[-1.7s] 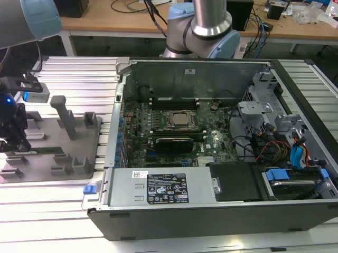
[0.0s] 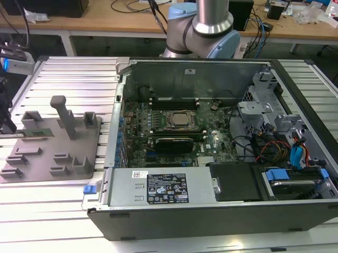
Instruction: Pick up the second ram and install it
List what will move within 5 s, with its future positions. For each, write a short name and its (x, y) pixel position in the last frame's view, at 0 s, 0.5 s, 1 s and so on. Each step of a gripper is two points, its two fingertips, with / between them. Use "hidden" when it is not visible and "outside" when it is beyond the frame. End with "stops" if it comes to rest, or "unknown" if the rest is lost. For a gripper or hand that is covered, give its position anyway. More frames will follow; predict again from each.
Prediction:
green RAM stick: (21, 134) (16, 127) (11, 121) (5, 113) (0, 103) (0, 97) (2, 97) (8, 97) (22, 97) (38, 97) (55, 96)
gripper: (8, 140)/(8, 140) (4, 135)/(4, 135) outside outside outside outside outside outside (11, 104)/(11, 104) (25, 104)/(25, 104) (47, 104)/(47, 104)

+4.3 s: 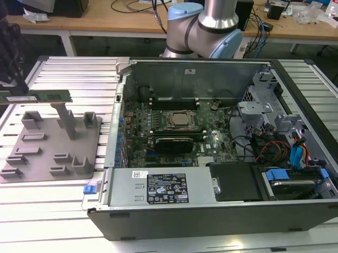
green RAM stick: (31, 97) (48, 97) (66, 96) (85, 96) (103, 96) (126, 97) (153, 97) (172, 98) (182, 100) (183, 102) (183, 103)
gripper: (20, 104)/(20, 104) (37, 104)/(37, 104) (58, 104)/(58, 104) (75, 104)/(75, 104) (92, 104)/(92, 104) (112, 104)/(112, 104) (138, 104)/(138, 104) (163, 105)/(163, 105) (175, 108)/(175, 108) stops

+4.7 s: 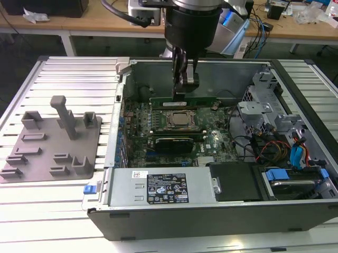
green RAM stick: (183, 103) (183, 104) (183, 104) (182, 104) (181, 101) (179, 99) (179, 100) (179, 102) (179, 104) (179, 106) (179, 108)

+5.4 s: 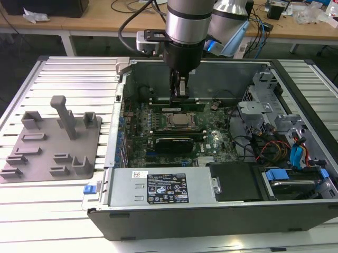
green RAM stick: (178, 108) (178, 110) (178, 112) (178, 113) (178, 113) (178, 115) (178, 116) (177, 118) (177, 121) (177, 124) (178, 125)
gripper: (170, 113)/(170, 113) (170, 114)/(170, 114) (170, 117)/(170, 117) (170, 118)/(170, 118) (170, 118)/(170, 118) (170, 119)/(170, 119) (170, 120)/(170, 120) (170, 123)/(170, 123) (170, 126)/(170, 126) (169, 128)/(169, 128) (170, 131)/(170, 131)

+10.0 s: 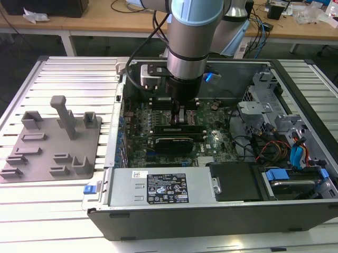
gripper: (171, 134)/(171, 134) (171, 134)/(171, 134) (171, 134)/(171, 134) (171, 134)/(171, 134) (171, 134)/(171, 134) (171, 135)/(171, 135) (171, 136)/(171, 136) (171, 134)/(171, 136) (171, 129)/(172, 131) (173, 128)/(173, 130) (177, 128)/(177, 130)

